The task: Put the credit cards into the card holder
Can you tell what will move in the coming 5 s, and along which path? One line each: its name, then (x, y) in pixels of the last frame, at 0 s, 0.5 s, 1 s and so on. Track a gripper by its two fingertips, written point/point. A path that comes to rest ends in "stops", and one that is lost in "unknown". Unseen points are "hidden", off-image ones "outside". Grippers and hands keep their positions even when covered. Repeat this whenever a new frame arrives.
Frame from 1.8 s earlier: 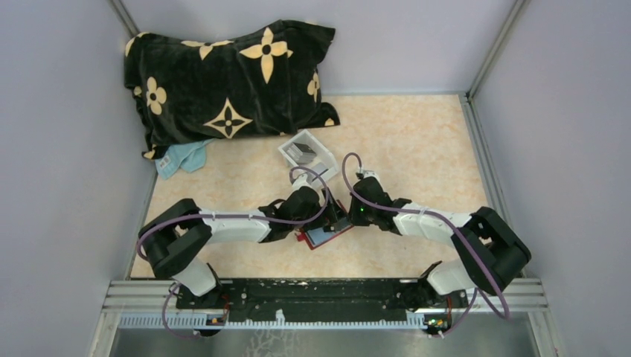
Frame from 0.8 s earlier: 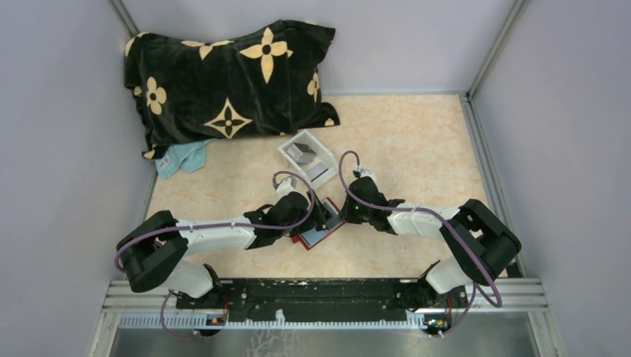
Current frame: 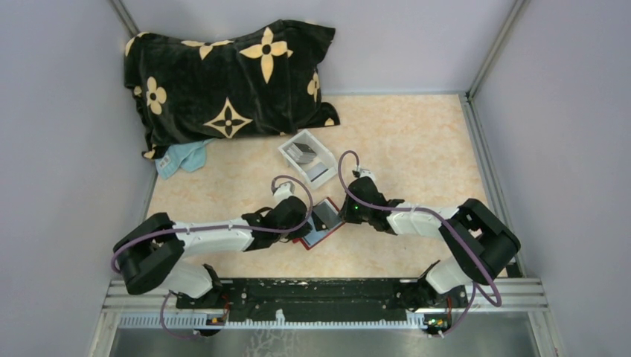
robot's left gripper: (311, 226)/(311, 226) (316, 226)/(316, 226) (320, 226)/(320, 226) (323, 226)/(323, 226) (321, 223)/(321, 223) (308, 228)/(313, 227) (292, 239)/(303, 236) (292, 238)/(302, 235) (294, 236)/(304, 233) stops
robot's right gripper: (339, 215)/(339, 215) (339, 215)/(339, 215) (339, 215)/(339, 215) (339, 215)/(339, 215) (341, 217)/(341, 217) (340, 212)/(346, 212) (336, 209)/(348, 208) (333, 214)/(345, 213) (329, 217)/(339, 216) (330, 226)/(340, 225) (328, 225)/(337, 225)

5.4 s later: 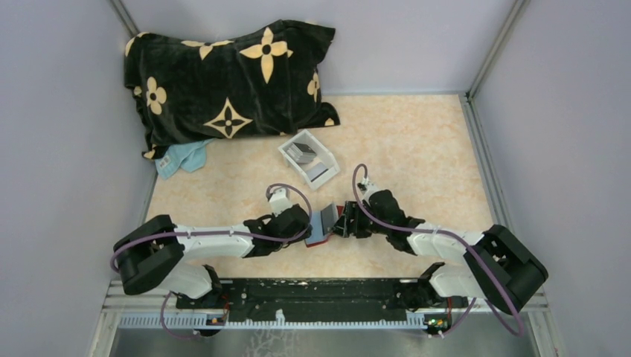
red card holder: (322, 225) (321, 222) (318, 220) (316, 221) (312, 225) (310, 228) (312, 232) (312, 232) (315, 232) (321, 230) (324, 228)
black credit card: (328, 219) (324, 216) (321, 216) (319, 221) (312, 225) (309, 228) (305, 233) (304, 234) (307, 232) (311, 230) (314, 229)
robot's left gripper: (302, 231)/(311, 228) (303, 230)/(312, 227) (303, 230)/(312, 227) (303, 230)/(312, 227) (297, 235)/(306, 232) (293, 237)/(302, 234) (285, 237)/(294, 234) (284, 237)/(293, 234) (288, 234)/(295, 232) (297, 230)/(301, 229) (297, 231)/(301, 229)
robot's right gripper: (330, 229)/(343, 229) (328, 222)/(342, 221) (320, 221)/(334, 218) (313, 228)/(327, 224) (305, 226)/(320, 221) (300, 224)/(313, 220) (302, 226)/(310, 224) (323, 226)/(338, 224) (335, 240)/(348, 243) (330, 245)/(341, 253) (334, 232)/(341, 245)

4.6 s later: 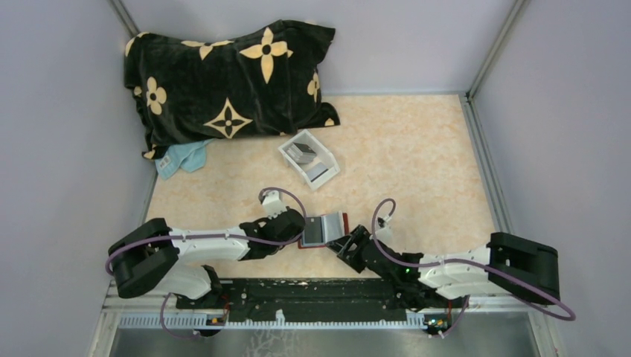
robot's right gripper: (328, 243)/(338, 253) (336, 229)/(344, 242) (337, 224)/(344, 234) (336, 224)/(347, 229) (325, 222)/(339, 223) (315, 230)/(328, 228) (309, 236)/(322, 233) (311, 240)/(324, 239) (313, 243)/(325, 241) (322, 246)/(332, 244) (340, 229)/(341, 229)

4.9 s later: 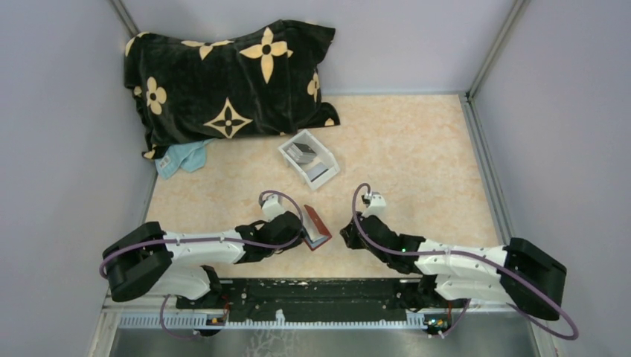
red card holder: (314, 228) (314, 228) (316, 223) (311, 217) (310, 216) (309, 215) (307, 216) (304, 218) stops
robot's left gripper: (299, 237)/(302, 236) (300, 236)/(303, 235) (304, 227)/(308, 225) (294, 221)/(300, 219) (290, 221)/(296, 219) (288, 219)/(295, 218) (279, 219)/(294, 215) (266, 224)/(282, 220) (259, 227)/(272, 222) (266, 233)/(277, 227) (278, 224)/(289, 219)
robot's right gripper: (341, 230)/(342, 230) (319, 224)/(319, 224) (317, 229)/(317, 229) (317, 231)/(317, 231) (327, 233)/(327, 233) (324, 210)/(324, 210) (315, 210)/(315, 210) (308, 218)/(308, 218) stops

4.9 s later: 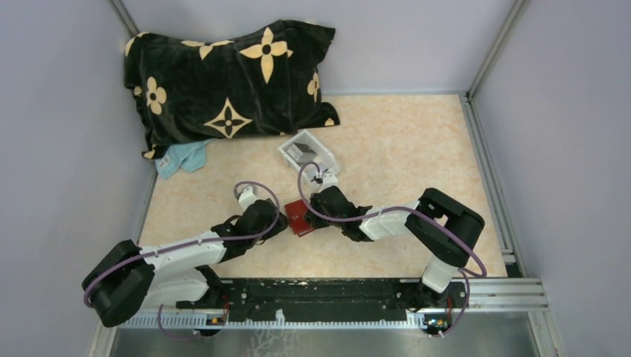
red card holder: (301, 218) (302, 218) (305, 219) (308, 220) (307, 219) (307, 219) (307, 219) (307, 219) (310, 219) (313, 219) (321, 215)
robot's left gripper: (277, 225)/(288, 219) (283, 221)/(294, 216) (289, 218)/(300, 213) (289, 218)/(300, 212) (276, 221)/(290, 216) (271, 196)/(285, 193) (279, 193)/(291, 191) (290, 195)/(298, 193) (297, 204)/(304, 203) (297, 213)/(303, 212) (304, 223)/(311, 222)
robot's right gripper: (304, 217)/(304, 217) (304, 217)/(304, 217) (308, 218)/(309, 218) (312, 217)/(316, 216) (319, 234)/(323, 233) (322, 239)/(322, 239) (325, 239)/(325, 239) (324, 235)/(324, 235) (325, 228)/(325, 228) (331, 216)/(331, 216) (335, 203)/(335, 203)

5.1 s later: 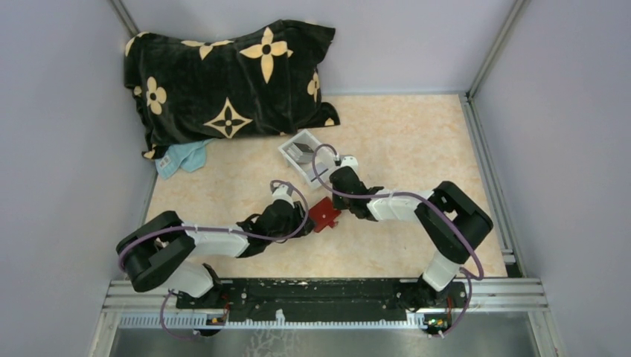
robot's left gripper: (309, 225)/(316, 224) (326, 228)/(333, 228) (336, 230)/(345, 230) (326, 234)/(338, 235) (295, 218)/(317, 218) (300, 215)/(314, 214) (297, 203)/(311, 202) (303, 204)/(317, 203) stops
robot's right gripper: (335, 199)/(335, 199) (332, 188)/(332, 188) (336, 185)/(336, 185) (340, 167)/(360, 165) (353, 170)/(377, 173) (353, 192)/(369, 192) (348, 196)/(362, 196) (345, 202)/(356, 201) (344, 203)/(353, 203) (344, 204)/(349, 204) (347, 204)/(347, 204)

